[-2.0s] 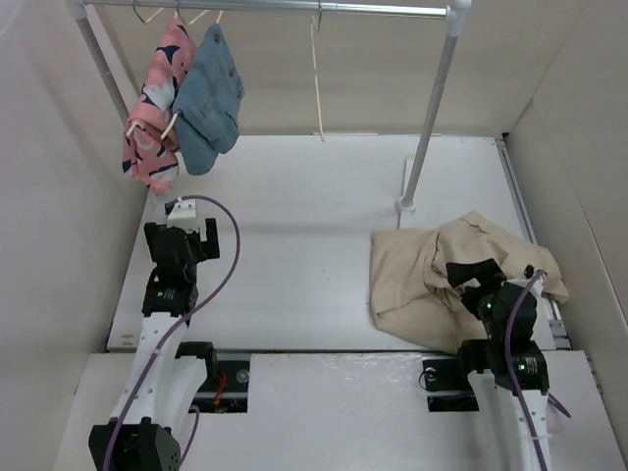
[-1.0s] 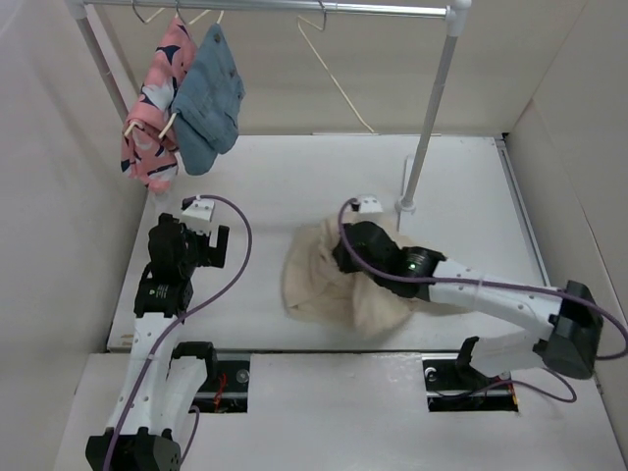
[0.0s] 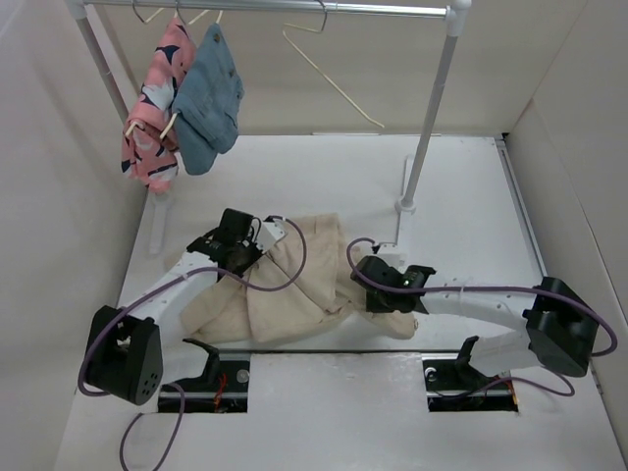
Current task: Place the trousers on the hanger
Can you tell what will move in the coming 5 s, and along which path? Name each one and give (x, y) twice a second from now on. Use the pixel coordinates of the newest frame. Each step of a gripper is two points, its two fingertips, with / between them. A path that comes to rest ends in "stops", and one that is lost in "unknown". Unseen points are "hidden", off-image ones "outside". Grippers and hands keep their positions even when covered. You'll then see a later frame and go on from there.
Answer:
beige trousers: (285, 282) (282, 276) (282, 269) (286, 263) (286, 262) (289, 263) (317, 252) (352, 238) (343, 240) (330, 252) (322, 260)
robot's left gripper: (242, 260)/(244, 262) (234, 248)/(236, 250) (222, 252)/(242, 274) (213, 264)/(233, 283) (218, 271)/(220, 273) (192, 259)/(194, 260) (180, 257)/(182, 257) (140, 257)/(142, 257) (119, 254)/(122, 254) (126, 340)/(129, 340) (114, 317)/(138, 319)
robot's right gripper: (370, 303)/(375, 303) (348, 197)/(348, 197) (323, 215)/(352, 215) (354, 287)/(384, 289) (346, 294)/(357, 295) (353, 288)/(369, 290) (348, 299)/(348, 299) (470, 229)/(470, 229) (479, 223)/(479, 223) (475, 279)/(475, 279) (479, 276)/(479, 276)

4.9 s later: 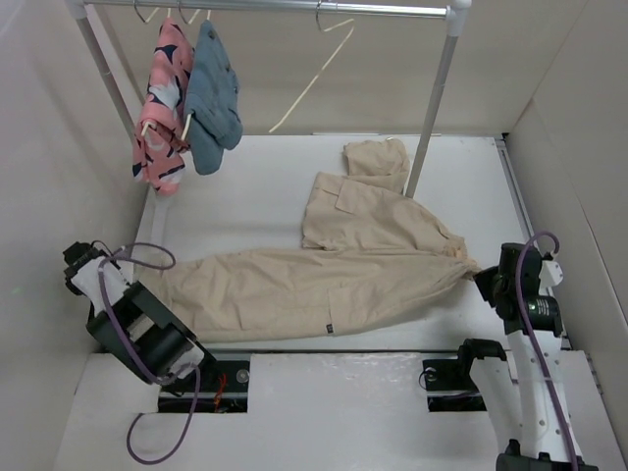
beige trousers: (322, 260) (322, 260) (322, 260) (322, 262) (332, 233) (334, 266) stops
robot's left gripper: (109, 333)/(127, 333) (162, 307)/(187, 315) (155, 312)/(172, 316) (152, 326)/(154, 326) (114, 264)/(116, 264) (114, 319)/(134, 320) (166, 289)/(182, 298) (210, 260)/(227, 271) (217, 256)/(234, 267) (220, 261)/(237, 271) (222, 259)/(238, 269)
robot's right gripper: (479, 277)/(479, 277) (477, 272)/(477, 272) (478, 272)/(478, 272) (480, 272)/(480, 272) (512, 231)/(512, 231) (509, 258)/(522, 293) (491, 236)/(513, 265) (378, 241)/(409, 240) (321, 202)/(350, 196) (338, 165)/(365, 166) (351, 174)/(351, 174)

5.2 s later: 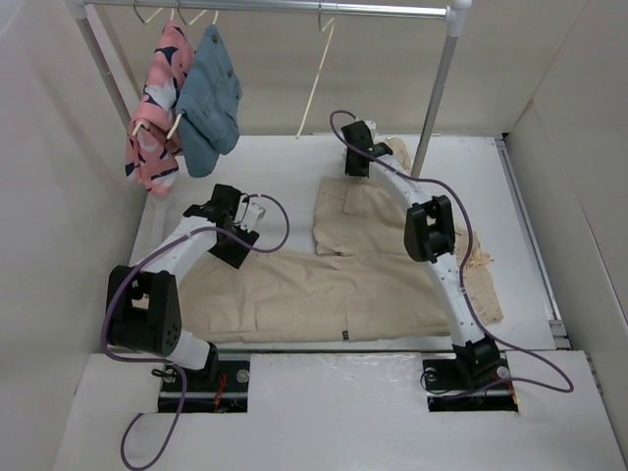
beige trousers: (334, 267) (334, 267) (334, 267) (332, 268) (320, 276) (303, 284) (302, 285) (300, 281) (297, 277) (302, 273) (305, 272)
robot's left gripper: (221, 255)/(237, 265) (216, 246)/(235, 254) (214, 240)/(233, 248) (214, 241)/(234, 249) (214, 241)/(234, 248) (211, 245)/(232, 252) (209, 251)/(231, 264) (225, 265)/(228, 267) (196, 253)/(199, 254) (191, 246)/(212, 254) (210, 241)/(226, 246)
robot's right gripper: (355, 173)/(355, 173) (284, 168)/(284, 168) (327, 162)/(352, 162) (347, 185)/(357, 184) (296, 204)/(296, 204) (299, 250)/(317, 235) (396, 199)/(420, 211) (412, 204)/(432, 221) (435, 219)/(435, 219) (457, 219)/(457, 219) (460, 218)/(460, 218)

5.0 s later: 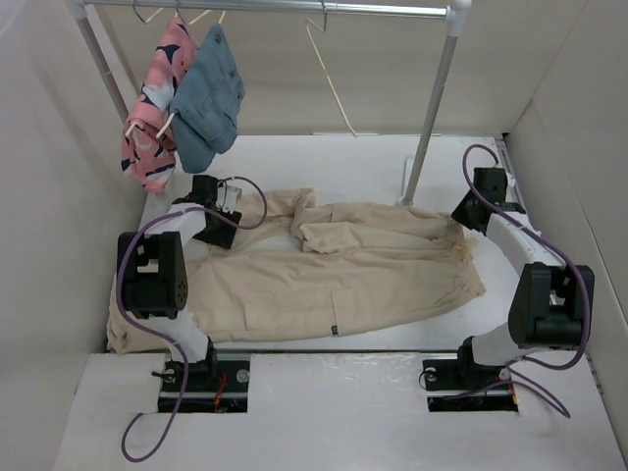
beige trousers: (304, 272) (312, 270) (314, 270) (314, 270) (314, 270) (314, 270) (312, 269) (310, 268) (309, 270) (312, 278) (314, 282)
robot's left gripper: (210, 241)/(227, 246) (183, 259)/(192, 262) (174, 235)/(196, 234) (172, 234)/(198, 230) (163, 227)/(192, 221) (171, 220)/(191, 216) (182, 219)/(184, 218) (144, 212)/(146, 212) (136, 221)/(139, 221) (123, 260)/(126, 260) (114, 256)/(117, 257)
robot's right gripper: (460, 218)/(460, 218) (481, 226)/(481, 226) (472, 219)/(491, 230) (463, 215)/(487, 228) (465, 226)/(472, 230) (465, 227)/(466, 228) (466, 219)/(468, 220) (486, 200)/(488, 201) (488, 207)/(490, 208) (485, 224)/(486, 225) (485, 209)/(487, 210)

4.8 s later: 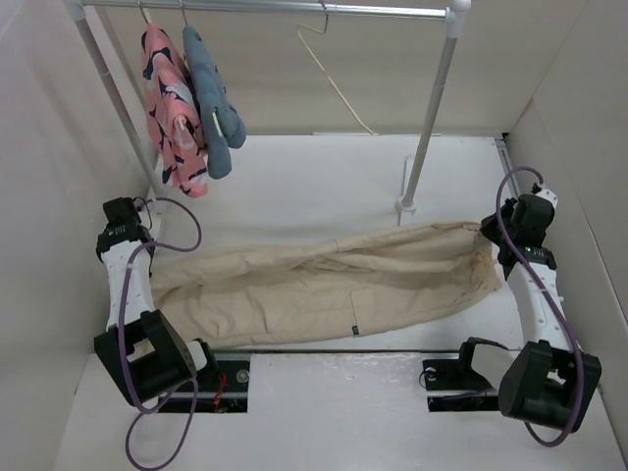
beige trousers: (316, 287) (310, 274) (313, 292) (314, 295) (314, 296) (313, 296) (312, 296) (312, 296) (312, 296) (308, 285) (306, 279)
robot's left gripper: (129, 278)/(131, 278) (85, 218)/(88, 219) (124, 320)/(127, 320) (126, 322)/(129, 322) (126, 307)/(128, 308) (126, 301)/(128, 302) (125, 294)/(128, 295) (124, 286)/(127, 287) (125, 286)/(127, 286) (120, 272)/(123, 273) (105, 228)/(108, 229)
robot's right gripper: (485, 220)/(487, 221) (486, 192)/(488, 193) (490, 237)/(493, 240) (489, 237)/(506, 267) (470, 263)/(484, 296) (470, 271)/(482, 305) (462, 282)/(475, 315) (437, 286)/(451, 317) (443, 294)/(451, 317) (459, 248)/(459, 248) (462, 202)/(462, 202)

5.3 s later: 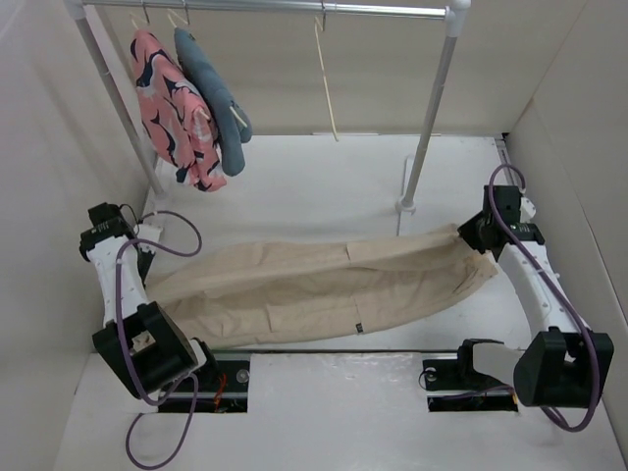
beige trousers: (312, 289) (314, 290) (314, 293) (314, 295) (314, 295) (315, 293) (316, 290) (318, 290) (329, 286) (350, 268) (377, 226)
robot's left gripper: (129, 294)/(132, 295) (127, 312)/(129, 312) (121, 338)/(123, 338) (107, 332)/(123, 339) (104, 302)/(122, 309) (139, 292)/(150, 296) (149, 275)/(163, 279) (139, 298)/(158, 303) (144, 301)/(164, 305) (181, 293)/(183, 294) (207, 249)/(219, 255)
robot's right gripper: (465, 235)/(465, 235) (466, 256)/(466, 256) (466, 272)/(473, 287) (491, 241)/(503, 260) (451, 255)/(459, 261) (460, 239)/(467, 245) (480, 206)/(504, 230) (468, 264)/(488, 288) (489, 258)/(490, 259) (508, 224)/(510, 225) (553, 177)/(555, 179)

